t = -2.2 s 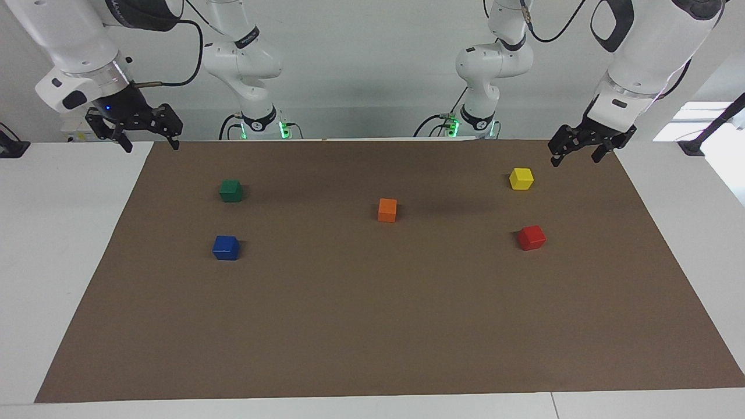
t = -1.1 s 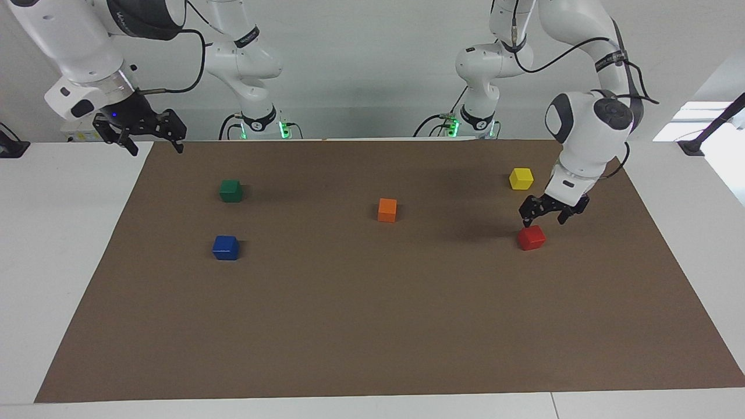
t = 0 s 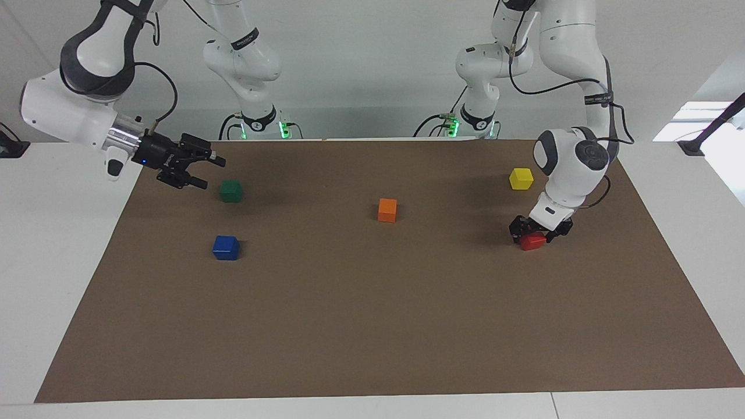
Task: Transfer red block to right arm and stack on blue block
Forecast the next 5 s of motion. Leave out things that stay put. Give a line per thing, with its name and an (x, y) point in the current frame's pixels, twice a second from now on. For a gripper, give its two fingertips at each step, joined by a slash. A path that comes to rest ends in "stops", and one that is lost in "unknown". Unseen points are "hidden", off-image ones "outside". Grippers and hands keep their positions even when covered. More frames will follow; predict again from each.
red block: (532, 239) (518, 225) (455, 155) (387, 138) (368, 136) (368, 136) (368, 136) (368, 136) (368, 137) (369, 137) (350, 137)
robot's left gripper: (521, 240)/(541, 239) (505, 228)/(516, 220) (453, 165)/(455, 151) (375, 151)/(373, 134) (364, 148)/(361, 132) (364, 148)/(361, 132) (363, 147)/(360, 131) (363, 148)/(360, 132) (365, 148)/(362, 132) (394, 146)/(383, 119) (491, 165)/(478, 142)
robot's right gripper: (227, 183)/(236, 158) (265, 157)/(257, 127) (279, 136)/(254, 109) (311, 129)/(282, 107) (334, 131)/(304, 116) (353, 142)/(323, 127) (375, 149)/(345, 132) (379, 145)/(354, 130) (380, 141)/(362, 130) (379, 142)/(360, 130) (360, 143)/(344, 129)

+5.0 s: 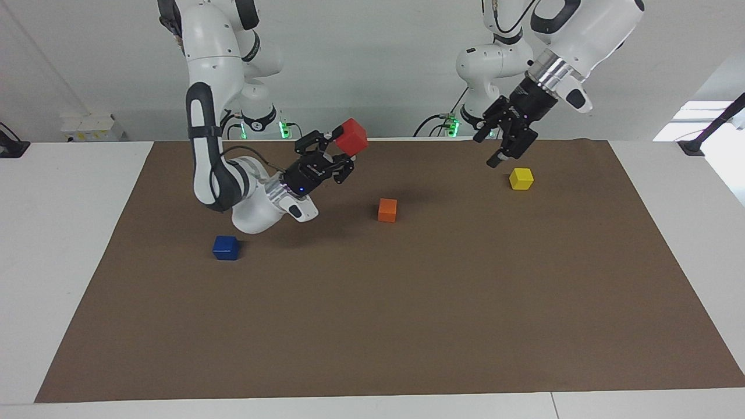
red block: (350, 137) (317, 126) (295, 109) (252, 107) (215, 134) (214, 170) (219, 216) (221, 238) stops
robot's left gripper: (489, 164)/(476, 141) (552, 180)/(571, 163) (564, 181)/(599, 172) (535, 184)/(571, 177) (544, 180)/(583, 179) (540, 187)/(577, 184) (541, 186)/(578, 183) (540, 184)/(577, 181) (543, 178)/(580, 175) stops
robot's right gripper: (361, 144)/(344, 129) (322, 133)/(311, 114) (277, 114)/(279, 92) (230, 115)/(246, 101) (200, 141)/(225, 137) (206, 185)/(229, 184) (211, 225)/(232, 224) (213, 241)/(233, 240) (207, 242)/(226, 243) (198, 240)/(231, 242) (177, 232)/(215, 229)

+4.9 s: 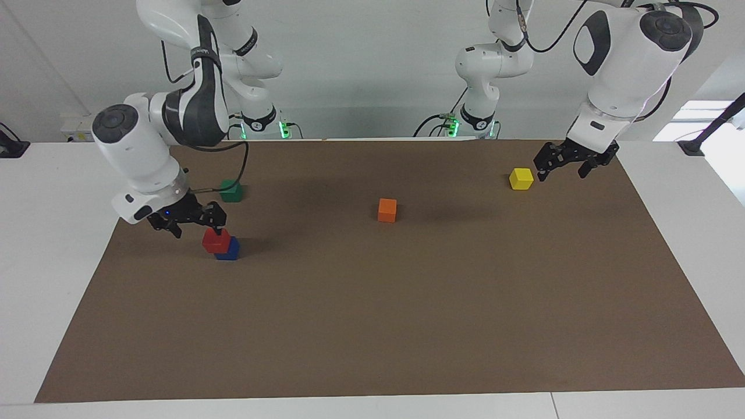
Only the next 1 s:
robot's right gripper: (183, 235)/(220, 234) (154, 191)/(197, 185) (140, 153)/(183, 149)

